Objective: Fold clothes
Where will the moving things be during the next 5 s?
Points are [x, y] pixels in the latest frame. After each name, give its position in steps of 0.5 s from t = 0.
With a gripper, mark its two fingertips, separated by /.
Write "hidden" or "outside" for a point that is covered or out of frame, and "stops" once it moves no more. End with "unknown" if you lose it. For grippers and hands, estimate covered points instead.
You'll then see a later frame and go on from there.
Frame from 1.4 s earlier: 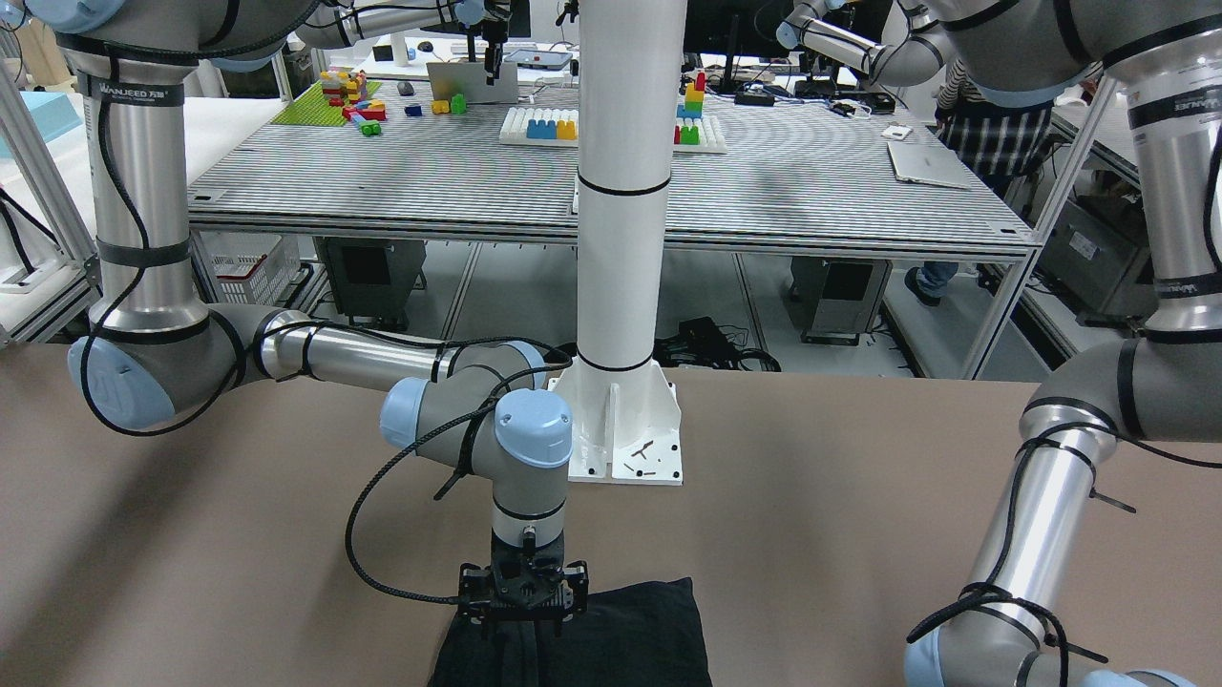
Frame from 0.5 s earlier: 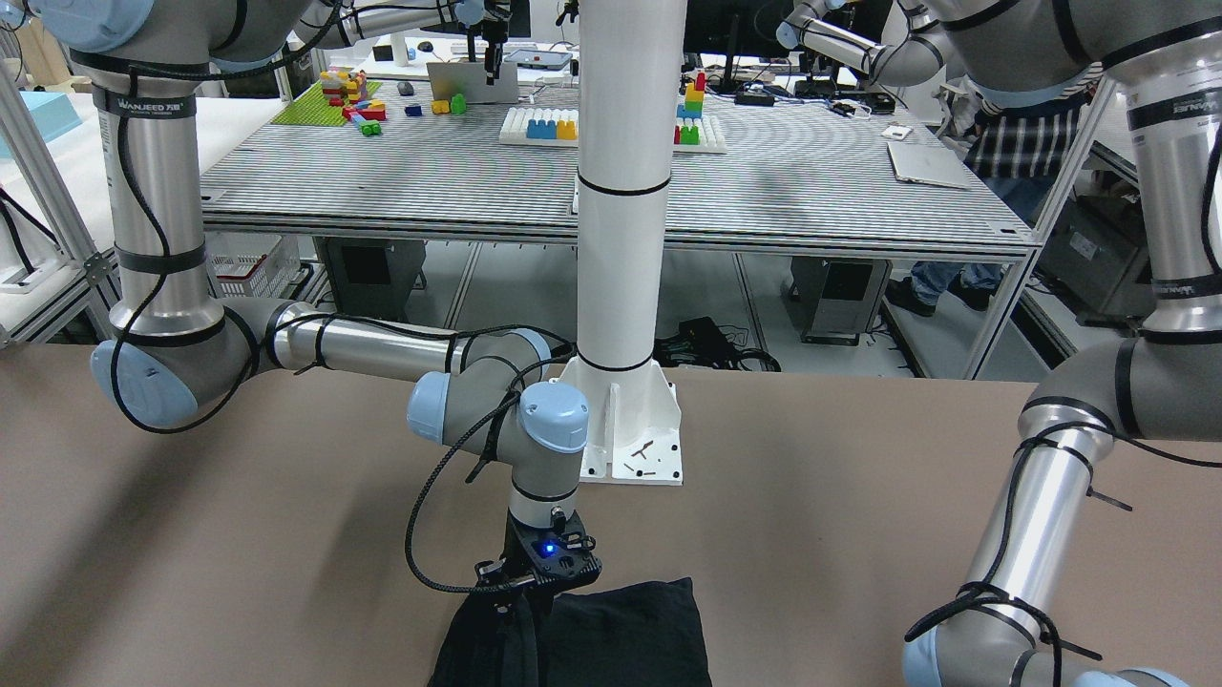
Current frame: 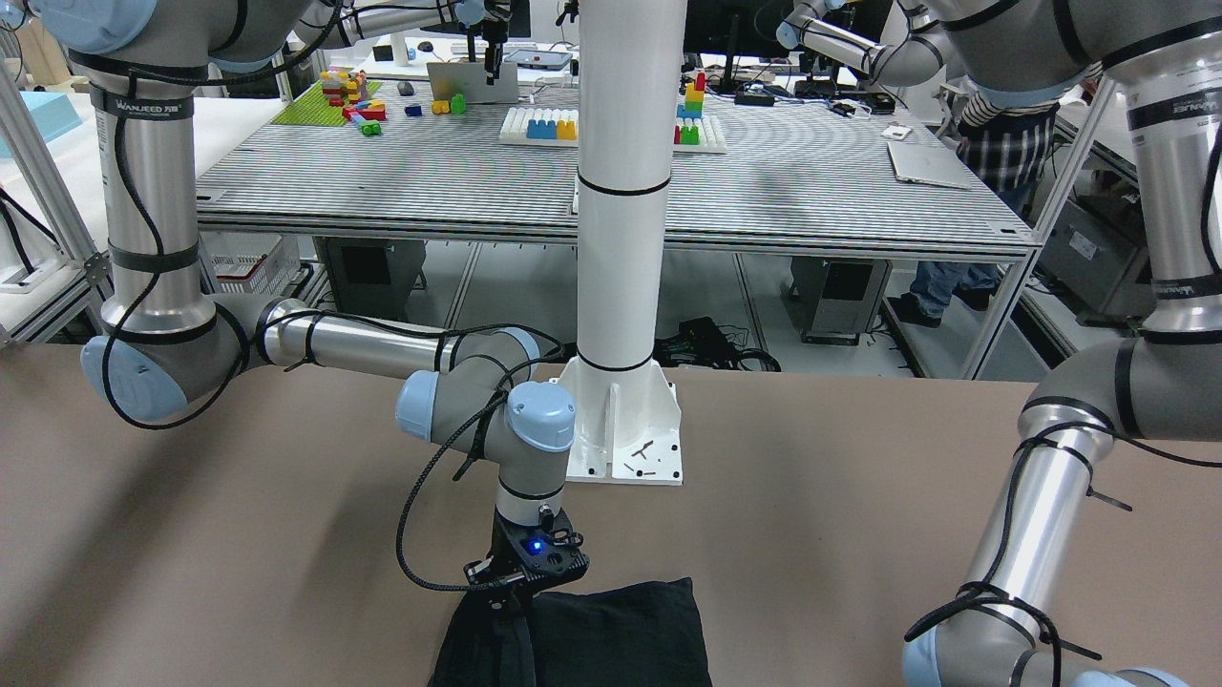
left gripper: [496, 607]/[523, 613] [481, 602]/[501, 607] [466, 598]/[479, 601] [449, 598]/[461, 599] [426, 629]/[464, 628] [403, 660]/[468, 656] [409, 683]/[464, 685] [419, 683]/[457, 685] [405, 682]/[449, 679] [395, 681]/[443, 674] [416, 680]/[455, 676]

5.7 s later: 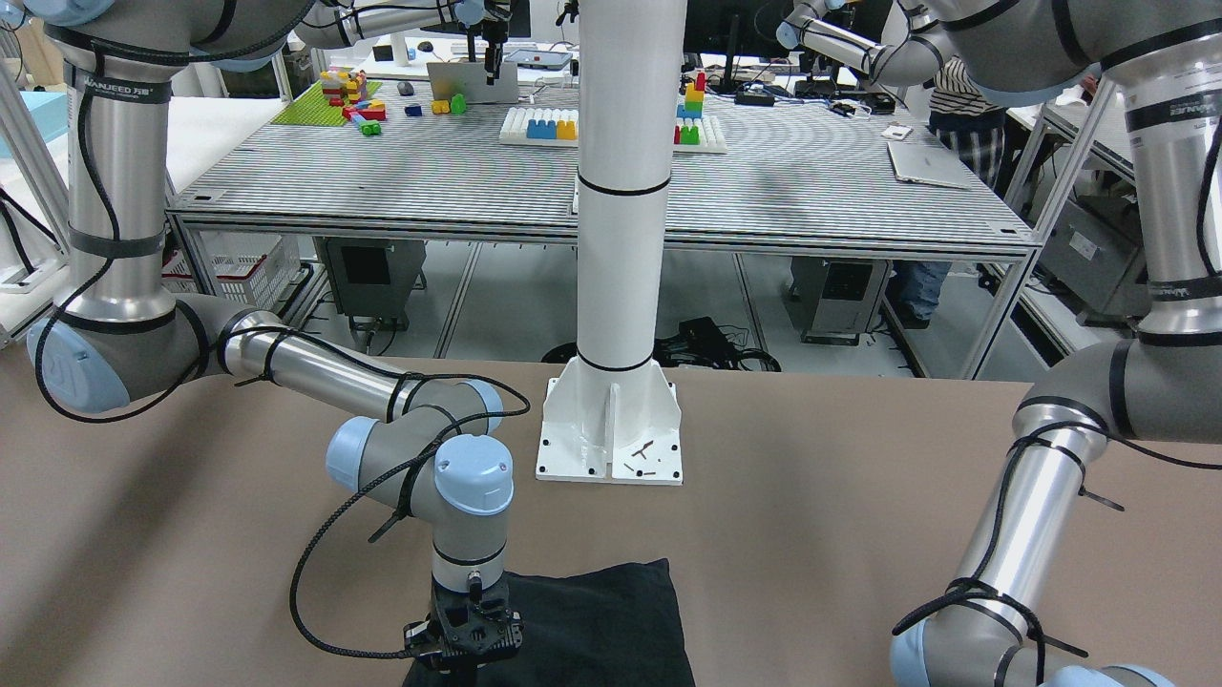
black garment: [557, 634] [557, 634] [557, 633] [547, 628] [537, 624] [535, 622] [535, 622] [529, 622] [520, 621] [511, 621] [505, 620]
left gripper: [445, 677]/[472, 679] [438, 677]/[457, 679] [431, 677]/[443, 679] outside outside outside outside outside outside outside outside

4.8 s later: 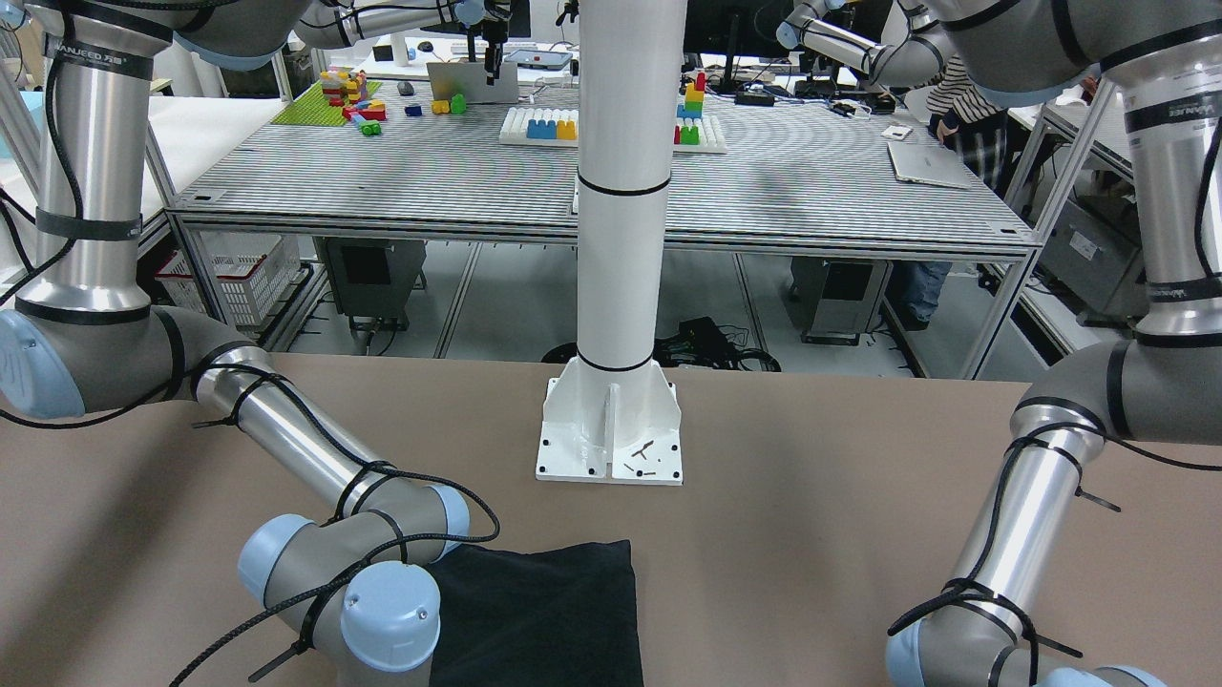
black garment: [506, 620] [504, 620] [503, 620] [502, 620] [502, 620] [505, 619] [507, 619] [523, 618] [568, 618] [613, 618] [626, 618]

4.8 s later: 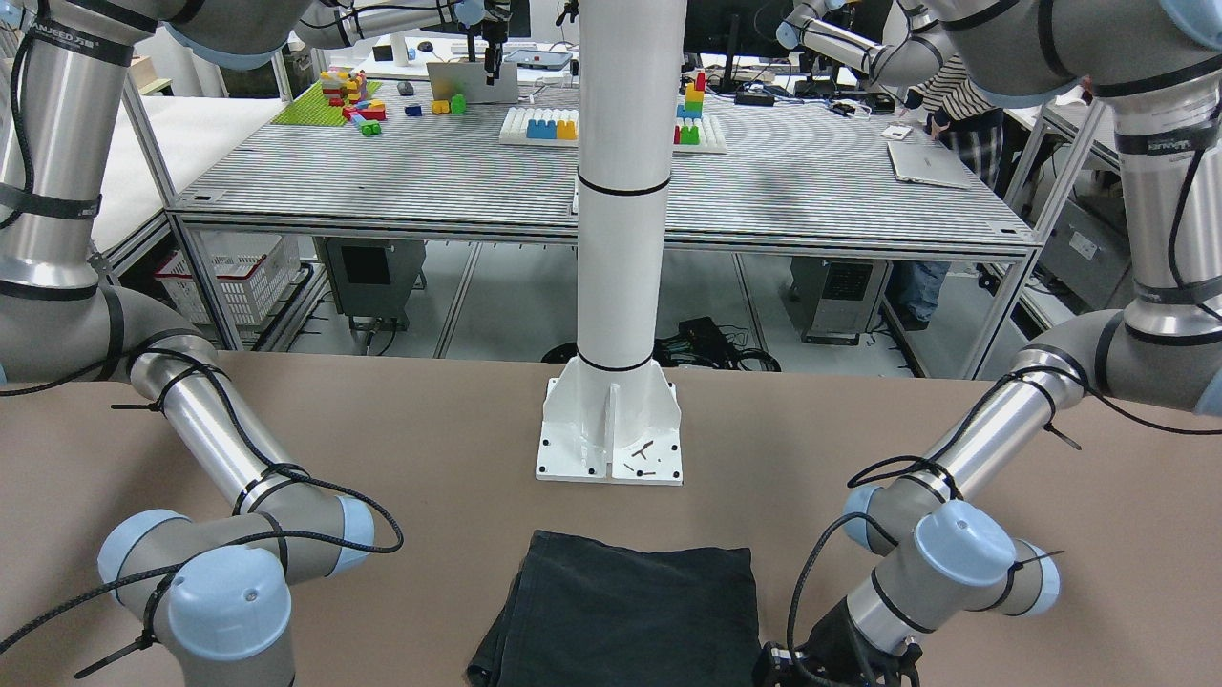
right gripper: outside outside [747, 574]/[792, 586] [740, 569]/[781, 578] [732, 562]/[768, 570] [723, 557]/[751, 562] [714, 555]/[727, 561] stops

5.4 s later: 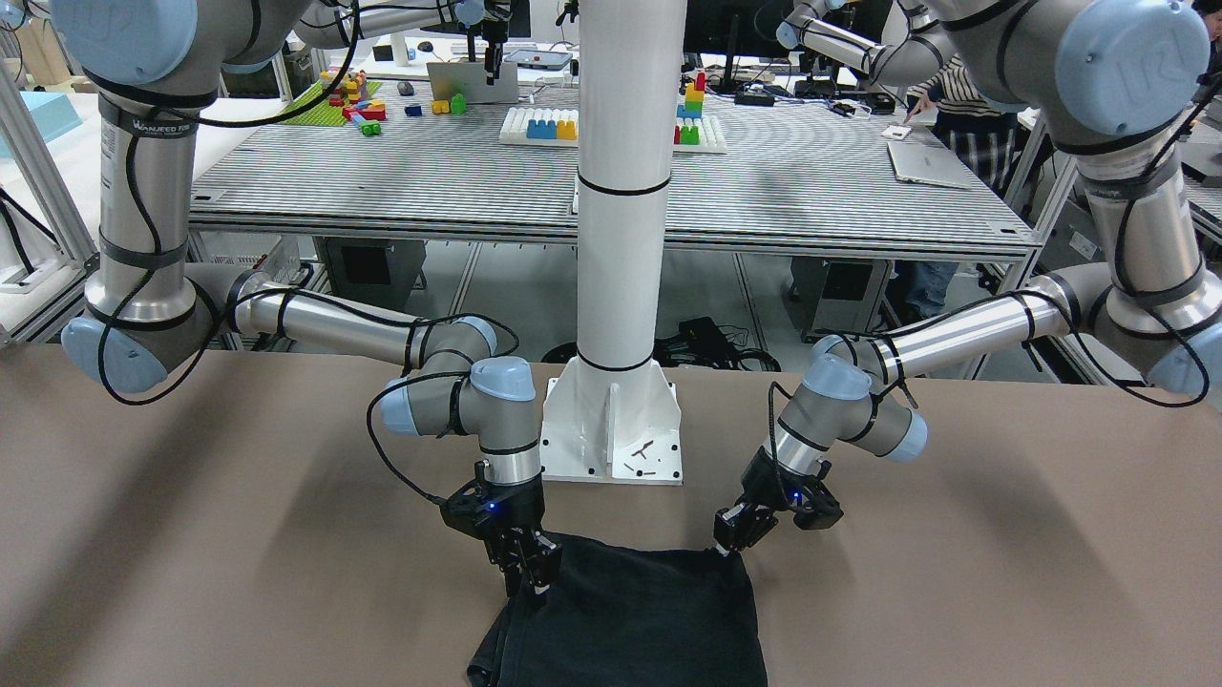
black garment: [626, 618] [625, 617] [624, 614] [616, 590] [608, 580] [600, 632] [595, 665] stops
left gripper: [512, 593]/[542, 590] [520, 590]/[540, 586] [526, 581]/[537, 577] [517, 527]/[527, 523] [506, 499]/[516, 495] [487, 587]/[498, 583] outside outside outside [540, 662]/[567, 670] outside
right gripper: [718, 552]/[726, 555] [717, 548]/[725, 552] [716, 542]/[723, 546] [712, 507]/[719, 511] [709, 498]/[717, 502] [715, 602]/[724, 608] outside outside outside outside outside

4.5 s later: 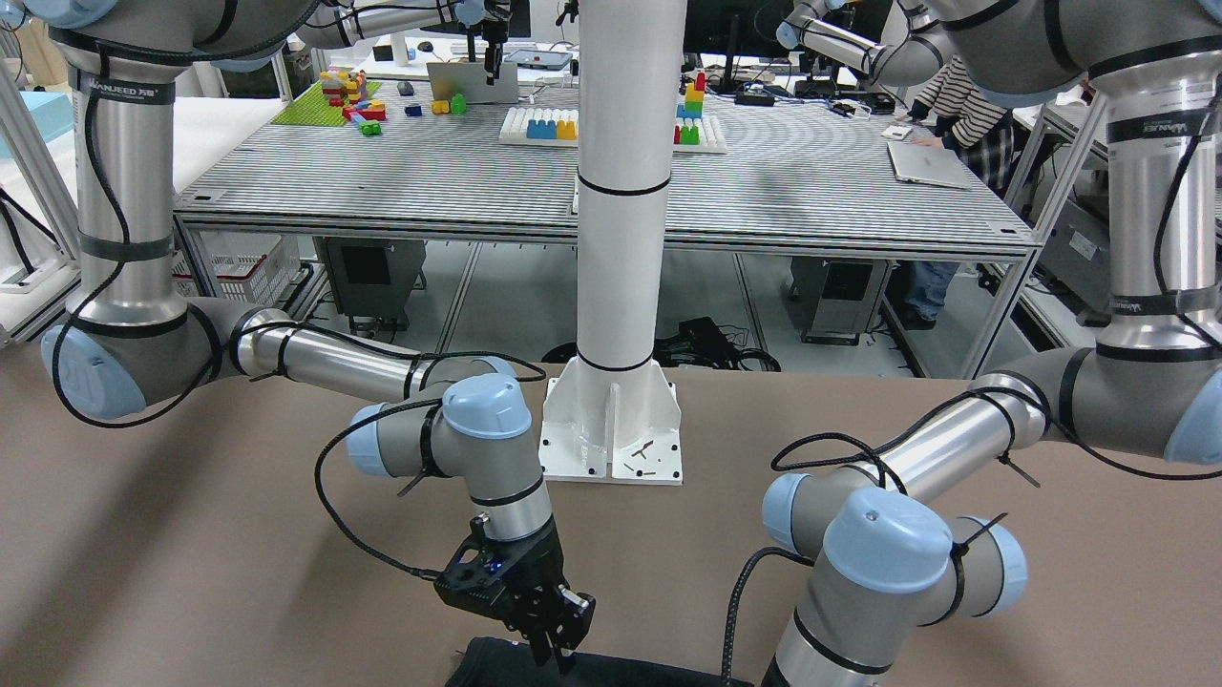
black garment: [596, 670] [596, 670] [596, 671] [596, 672] [596, 672] [586, 674] [575, 677] [565, 679] hidden hidden hidden

